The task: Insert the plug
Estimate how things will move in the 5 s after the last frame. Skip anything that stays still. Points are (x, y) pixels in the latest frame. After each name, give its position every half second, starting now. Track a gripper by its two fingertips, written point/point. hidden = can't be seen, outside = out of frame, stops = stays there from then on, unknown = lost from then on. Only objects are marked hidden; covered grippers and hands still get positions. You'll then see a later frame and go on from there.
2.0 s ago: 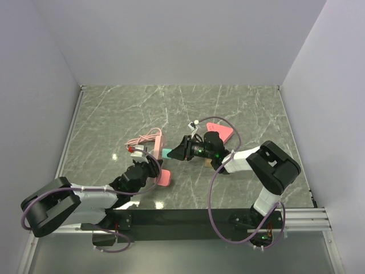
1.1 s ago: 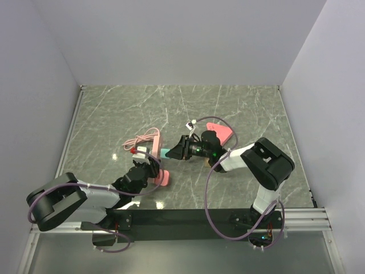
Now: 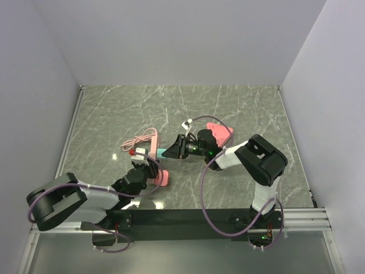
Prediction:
pink power strip with cord: (153, 159) (152, 160) (152, 161) (155, 159) (155, 159) (157, 154) (164, 153) (166, 152) (160, 146) (157, 146) (156, 146)
teal plug: (161, 153) (160, 154) (161, 155) (162, 152) (163, 152) (163, 148) hidden (172, 147) (166, 139) stops
pink square plug: (161, 178) (160, 178) (160, 179) (163, 177) (164, 176) (165, 173) (167, 172) (167, 170) (164, 161) stops
robot's left gripper: (155, 159)/(160, 159) (153, 159)/(158, 160) (154, 161)/(159, 162) (157, 159)/(162, 160) (157, 159)/(162, 160) (157, 155)/(161, 155) (165, 153)/(169, 154) (167, 155)/(170, 155) (161, 147)/(164, 146) (148, 145)/(160, 142) (143, 137)/(158, 135)
robot's right gripper: (162, 154)/(164, 154) (160, 154)/(162, 154) (160, 156)/(163, 156) (161, 153)/(164, 153) (162, 153)/(164, 153) (161, 148)/(165, 148) (162, 148)/(172, 145) (182, 138)/(197, 136) (199, 144)/(216, 145) (205, 154)/(223, 155) (205, 158)/(218, 158)

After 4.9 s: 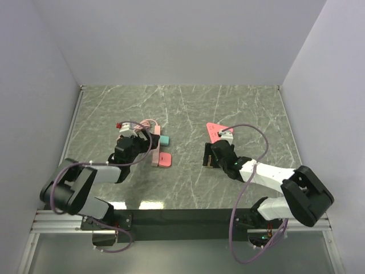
tan cube adapter: (212, 160) (201, 150) (184, 146) (180, 148) (182, 149) (185, 149) (185, 147) stops
pink triangular socket: (218, 135) (218, 135) (218, 135) (218, 135) (218, 135) (218, 135) (218, 135) (218, 135) (218, 135) (216, 134) (211, 134)
robot's left gripper: (144, 139)/(158, 136) (153, 137)/(168, 143) (172, 146)/(184, 161) (174, 142)/(187, 155) (179, 141)/(189, 152) (180, 145)/(189, 156) (183, 143)/(189, 154) (182, 143)/(187, 154) (182, 142)/(186, 153) stops
robot's right gripper: (205, 158)/(220, 159) (195, 145)/(206, 144) (180, 147)/(187, 145) (176, 149)/(179, 147) (177, 147)/(180, 145) (199, 122)/(208, 122) (218, 123)/(228, 128) (227, 126)/(237, 133) (228, 126)/(237, 135) (221, 125)/(229, 133) (219, 127)/(224, 131)

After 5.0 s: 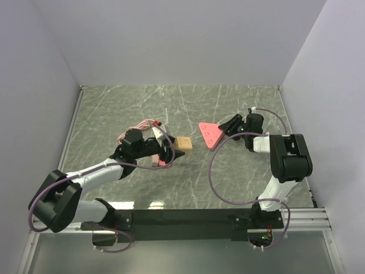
tan cube adapter: (183, 144) (188, 146) (194, 147) (198, 149) stops
pink triangular socket: (211, 134) (206, 139) (205, 143) stops
robot's left gripper: (179, 142)/(184, 153) (180, 143)/(186, 152) (188, 141)/(194, 150) (189, 145)/(196, 155) stops
robot's right gripper: (219, 127)/(224, 131) (214, 135)/(218, 138) (214, 136)/(217, 138) (213, 136)/(216, 138) stops

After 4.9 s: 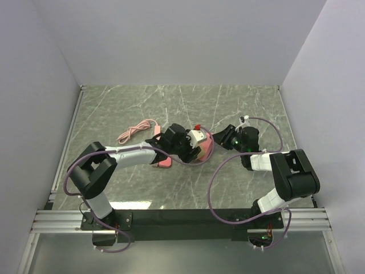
tan cube adapter: (198, 150) (199, 151) (201, 148) (202, 148) (203, 146) (204, 145) (205, 144) stops
pink triangular socket: (205, 144) (205, 143) (206, 141) (208, 140) (210, 138) (212, 136) (213, 136) stops
robot's left gripper: (191, 147)/(196, 157) (192, 147)/(198, 157) (194, 145)/(200, 155) (194, 145)/(201, 155) (195, 144)/(202, 153) stops
robot's right gripper: (211, 136)/(214, 138) (211, 135)/(215, 137) (212, 133)/(216, 134) (213, 131)/(217, 133) (214, 130)/(218, 132) (215, 128)/(219, 130) (216, 128)/(219, 130) (216, 128)/(220, 129) (215, 127)/(219, 128) (210, 124)/(218, 127) (210, 124)/(219, 128)

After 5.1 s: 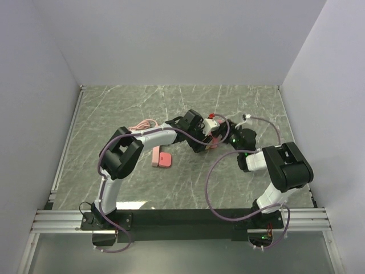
tan cube adapter: (204, 141) (204, 139) (203, 137) (203, 137) (202, 135) (202, 133) (202, 135) (204, 139) (205, 142) (205, 143) (204, 145)
pink triangular socket: (213, 133) (212, 130) (212, 128) (211, 128) (210, 126) (211, 125) (211, 127) (214, 130) (215, 133) (216, 135) (215, 138)
robot's left gripper: (198, 141)/(203, 150) (197, 139)/(203, 147) (197, 137)/(202, 146) (197, 137)/(202, 146) (196, 137)/(201, 145) (195, 134)/(201, 142) (196, 135)/(201, 144) (197, 139)/(202, 147) (198, 141)/(203, 150) (199, 143)/(204, 151) (199, 144)/(203, 153)
robot's right gripper: (209, 127)/(219, 132) (207, 144)/(217, 149) (210, 140)/(222, 145) (209, 125)/(220, 131) (206, 120)/(216, 125) (209, 122)/(213, 123) (209, 124)/(214, 125) (210, 126)/(215, 128) (210, 129)/(215, 130) (212, 131)/(216, 133) (211, 132)/(216, 133)

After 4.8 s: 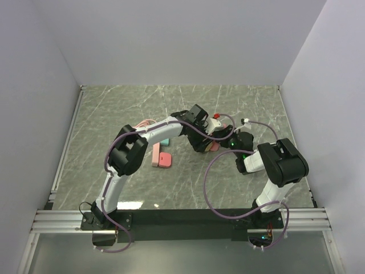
tan cube adapter: (205, 144) (203, 147) (201, 151) (199, 154) (197, 155) (195, 155) (192, 152) stops
pink triangular socket: (216, 136) (213, 140) (212, 143) (211, 145) (209, 145) (207, 144) (205, 142) (203, 140) stops
robot's left gripper: (199, 143)/(204, 152) (197, 148)/(201, 157) (195, 151)/(200, 160) (196, 154)/(202, 163) (195, 148)/(205, 161) (194, 145)/(204, 159) (192, 143)/(203, 156) (192, 135)/(203, 149) (190, 132)/(202, 146) (182, 133)/(195, 146) (179, 146)/(190, 161)
robot's right gripper: (212, 131)/(216, 133) (209, 136)/(214, 137) (206, 137)/(212, 139) (207, 140)/(213, 141) (204, 142)/(209, 143) (202, 140)/(207, 141) (201, 139)/(206, 139) (200, 135)/(205, 136) stops

